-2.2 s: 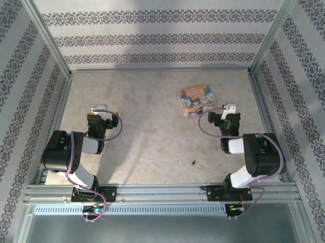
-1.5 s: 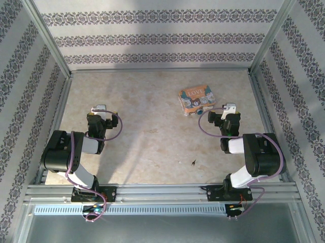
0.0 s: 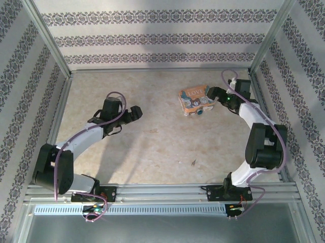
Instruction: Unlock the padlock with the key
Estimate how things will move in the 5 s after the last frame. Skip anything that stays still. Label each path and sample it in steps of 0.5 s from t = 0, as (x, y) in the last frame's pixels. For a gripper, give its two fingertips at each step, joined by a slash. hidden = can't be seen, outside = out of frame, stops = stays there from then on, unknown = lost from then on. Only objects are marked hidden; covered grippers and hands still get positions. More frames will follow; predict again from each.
orange LOVE tin box: (197, 100) (197, 100) (197, 100) (197, 101) (195, 103) (185, 106) (173, 110) (163, 114) stops
small blue padlock: (200, 111) (200, 111) (200, 111) (199, 112) (196, 114) (183, 118) (170, 121) (158, 125) stops
robot's left gripper: (125, 118)/(140, 112) (159, 111)/(172, 105) (173, 108)/(185, 102) (181, 105)/(193, 100) (180, 107)/(192, 101) (167, 108)/(179, 101) (153, 109)/(165, 102) (146, 110)/(159, 103) (140, 101)/(153, 96) (119, 114)/(135, 112) (112, 140)/(128, 135)
robot's right gripper: (210, 93)/(223, 100) (207, 86)/(218, 93) (204, 85)/(215, 92) (200, 85)/(211, 91) (198, 90)/(210, 95) (187, 99)/(200, 103) (172, 108)/(185, 111) (164, 115)/(178, 117) (175, 113)/(191, 115) (190, 127)/(206, 130) (193, 149)/(206, 152)

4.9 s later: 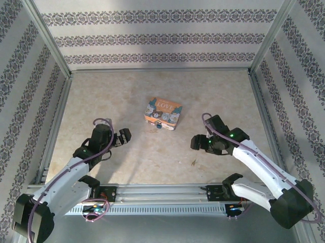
robot's left gripper: (112, 136)/(127, 132) (113, 139)/(128, 134) (113, 139)/(128, 134) (113, 138)/(128, 133) (112, 136)/(128, 130) (113, 131)/(128, 125) (128, 118)/(141, 113) (137, 123)/(143, 111) (141, 121)/(143, 107) (145, 120)/(146, 108) (146, 122)/(148, 111)
robot's right gripper: (194, 145)/(207, 148) (191, 162)/(200, 163) (190, 162)/(195, 164) (192, 164)/(195, 164) (194, 163)/(194, 163) (195, 156)/(196, 156) (191, 132)/(191, 132) (180, 120)/(180, 120) (172, 121)/(172, 121) (168, 122)/(168, 122) (161, 119)/(161, 119)

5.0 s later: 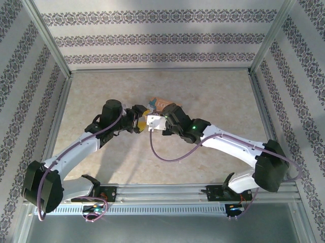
small key: hidden hidden hidden hidden (147, 114) (150, 116) (154, 119) stops
robot's left gripper: (147, 122)/(149, 112) (149, 123)/(151, 116) (150, 119)/(151, 118) (150, 118)/(150, 118) (144, 114)/(144, 114) (147, 114)/(147, 114) (152, 118)/(152, 118) stops
robot's right gripper: (160, 118)/(160, 118) (156, 118)/(156, 117) (154, 120)/(154, 120) (154, 122)/(154, 118) (157, 124)/(163, 110) (170, 119)/(179, 110) (166, 120)/(171, 117) (156, 127)/(158, 125) (152, 125)/(154, 123) (151, 125)/(152, 125) (151, 125)/(152, 125)

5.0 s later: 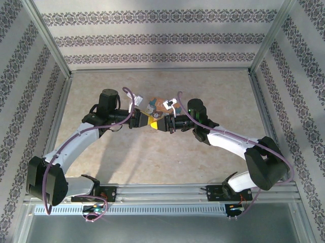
small key: (155, 121) (162, 120) (167, 118) (166, 112) (163, 112) (159, 115) stops
robot's left gripper: (152, 119)/(153, 120) (136, 107)/(145, 114) (120, 119)/(135, 124) (126, 130)/(138, 131) (128, 130)/(139, 131) (135, 133)/(143, 133) (142, 131)/(149, 132) (148, 128)/(154, 129) (152, 127)/(158, 128) (156, 129)/(161, 130) (157, 127)/(161, 128)
robot's right gripper: (151, 125)/(151, 125) (159, 123)/(159, 123) (171, 119)/(171, 119) (167, 112)/(167, 112) (166, 112)/(166, 112) (161, 116)/(161, 116) stops

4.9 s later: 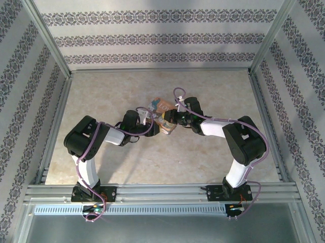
orange LOVE tin box: (162, 116) (164, 115) (165, 116) (167, 117) (168, 118) stops
small key: (160, 115) (161, 115) (166, 120) (171, 125) (173, 139) (172, 138) (171, 135) (170, 134) (169, 132) stops
robot's left gripper: (156, 128)/(161, 128) (157, 127)/(160, 127) (159, 128)/(161, 128) (160, 129)/(162, 129) (162, 129)/(163, 128) stops
robot's right gripper: (163, 116)/(163, 116) (163, 116)/(163, 116) (164, 117)/(164, 117) (173, 126)/(174, 126) (175, 143)/(175, 143) (173, 142)/(173, 142) (173, 140)/(173, 140) (171, 136)/(171, 136) (170, 135)/(171, 135) stops

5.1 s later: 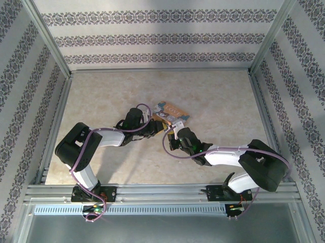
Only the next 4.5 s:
orange LOVE tin box: (170, 118) (168, 117) (166, 115) (166, 115) (166, 115) (165, 115) (163, 114) (159, 114) (155, 115) (154, 115)
small blue padlock: (166, 127) (165, 126) (163, 125) (161, 125) (159, 126) (158, 127) (157, 127) (154, 127) (152, 128) (151, 128)
small key: (168, 130) (166, 128) (164, 127) (163, 127) (162, 128) (161, 128) (159, 128) (156, 128) (154, 129) (153, 130)
robot's left gripper: (164, 129)/(165, 128) (163, 128)/(165, 127) (162, 126)/(163, 125) (161, 126)/(162, 125) (161, 129)/(162, 128) (161, 129)/(163, 127) (156, 129)/(160, 126) (141, 125)/(145, 121) (142, 131)/(144, 126) (146, 132)/(148, 127)
robot's right gripper: (169, 133)/(169, 133) (167, 131)/(167, 131) (165, 129)/(165, 129) (164, 130)/(164, 130) (164, 132)/(164, 132) (164, 132)/(164, 132) (162, 132)/(162, 131) (158, 131)/(158, 131) (155, 131)/(155, 131) (154, 131)/(154, 131)

